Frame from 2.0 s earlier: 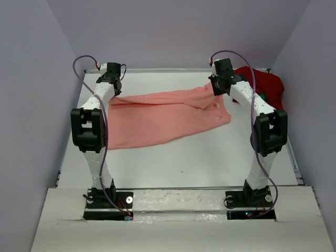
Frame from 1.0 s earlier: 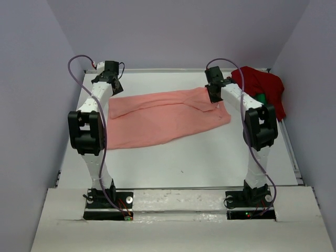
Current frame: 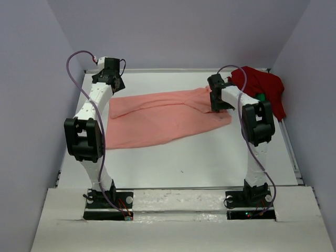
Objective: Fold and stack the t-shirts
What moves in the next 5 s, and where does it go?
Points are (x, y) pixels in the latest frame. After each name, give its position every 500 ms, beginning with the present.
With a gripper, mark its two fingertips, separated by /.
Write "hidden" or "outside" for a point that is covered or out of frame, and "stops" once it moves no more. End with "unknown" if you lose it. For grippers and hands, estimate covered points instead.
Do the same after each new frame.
robot's left gripper: (105, 93)/(117, 88) (116, 98)/(130, 95) (129, 105)/(129, 105) (126, 107)/(131, 106) (118, 104)/(123, 102) (116, 102)/(121, 100) (114, 104)/(118, 102) (109, 107)/(115, 105) (112, 118)/(118, 114) stops
robot's right gripper: (220, 111)/(234, 109) (222, 106)/(233, 107) (221, 119)/(221, 119) (213, 114)/(222, 114) (224, 102)/(231, 103) (219, 105)/(225, 106) (217, 110)/(222, 111) (218, 110)/(218, 110) stops

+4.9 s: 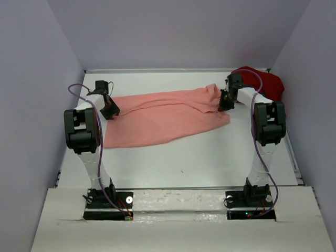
pink t-shirt: (163, 117) (163, 117) (162, 116) (162, 115) (169, 105) (177, 112) (172, 138) (170, 128) (169, 118) (169, 119) (168, 122)
robot's left gripper: (112, 118)/(117, 115) (113, 115)/(113, 115) (110, 101)/(110, 101) (110, 96)/(110, 96) (92, 62)/(92, 62) (29, 83)/(29, 83) (47, 71)/(47, 71) (116, 91)/(116, 91) (114, 80)/(114, 80) (114, 83)/(114, 83) (108, 94)/(108, 94)
robot's right gripper: (218, 110)/(218, 110) (218, 110)/(218, 110) (222, 102)/(222, 102) (225, 94)/(225, 94) (252, 49)/(252, 49) outside (299, 52)/(299, 52) (219, 69)/(219, 69) (212, 69)/(212, 69) (215, 81)/(215, 81) (219, 88)/(219, 88)

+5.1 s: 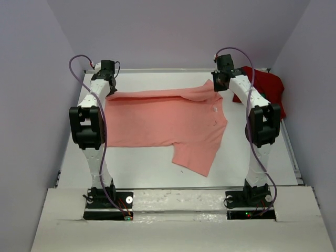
robot's left gripper: (106, 96)/(106, 96) (106, 102)/(106, 102) (107, 103)/(107, 103) (102, 108)/(114, 103) (102, 105)/(114, 98) (97, 97)/(111, 91) (109, 92)/(111, 90) (110, 91)/(111, 90) (101, 94)/(111, 89) (108, 108)/(116, 104) (101, 123)/(110, 115)
robot's right gripper: (219, 90)/(219, 90) (220, 99)/(220, 99) (219, 101)/(219, 101) (219, 102)/(219, 102) (219, 104)/(219, 104) (223, 99)/(224, 99) (208, 90)/(208, 90) (210, 103)/(210, 103) (216, 96)/(218, 96) (213, 111)/(220, 111) (210, 139)/(218, 140)

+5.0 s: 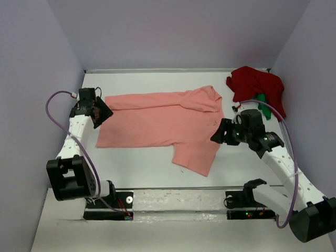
robot's left gripper: (101, 123)/(110, 115) (96, 136)/(105, 127) (95, 136)/(104, 128) (94, 137)/(103, 128) (95, 139)/(104, 131) (94, 140)/(102, 132) (92, 139)/(101, 131) (93, 138)/(102, 131) (93, 136)/(102, 129) stops
robot's right gripper: (210, 139)/(218, 140) (203, 158)/(210, 159) (196, 170)/(205, 171) (199, 169)/(209, 170) (195, 175)/(195, 175) (190, 173)/(195, 174) (197, 170)/(205, 171) (200, 173)/(208, 175) (199, 174)/(204, 175) (197, 172)/(205, 174) (201, 168)/(209, 170)

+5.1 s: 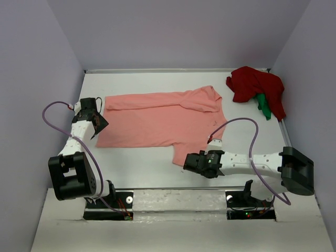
robot's left gripper: (94, 134)/(103, 127) (94, 133)/(103, 126) (94, 133)/(103, 125) (95, 133)/(104, 126) (99, 141)/(109, 134) (100, 149)/(110, 142) (97, 153)/(105, 146) (96, 152)/(102, 146) (99, 146)/(99, 146) (100, 137)/(100, 137) (104, 132)/(104, 132)
robot's right gripper: (202, 168)/(210, 170) (205, 173)/(213, 175) (202, 172)/(202, 172) (201, 172)/(201, 172) (201, 171)/(201, 171) (200, 170)/(200, 170) (202, 170)/(202, 170) (203, 171)/(203, 171) (204, 172)/(204, 172) (202, 170)/(202, 170) (209, 161)/(209, 161)

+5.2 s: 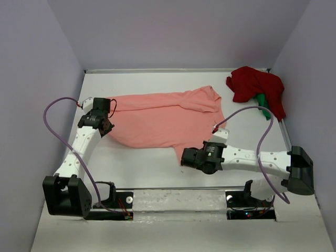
pink t-shirt: (169, 124) (165, 124) (161, 122) stops
robot's left gripper: (104, 131)/(104, 131) (102, 132)/(102, 132) (96, 129)/(96, 129) (107, 133)/(110, 130) (118, 142)/(121, 140) (112, 149)/(116, 147) (111, 155)/(116, 153) (109, 156)/(114, 154) (109, 161)/(117, 156) (109, 161)/(117, 156) (111, 159)/(116, 157)
robot's right gripper: (209, 155)/(209, 155) (211, 149)/(211, 149) (228, 125)/(228, 125) (218, 123)/(218, 123) (216, 122)/(216, 122) (215, 125)/(215, 125) (217, 124)/(217, 124) stops

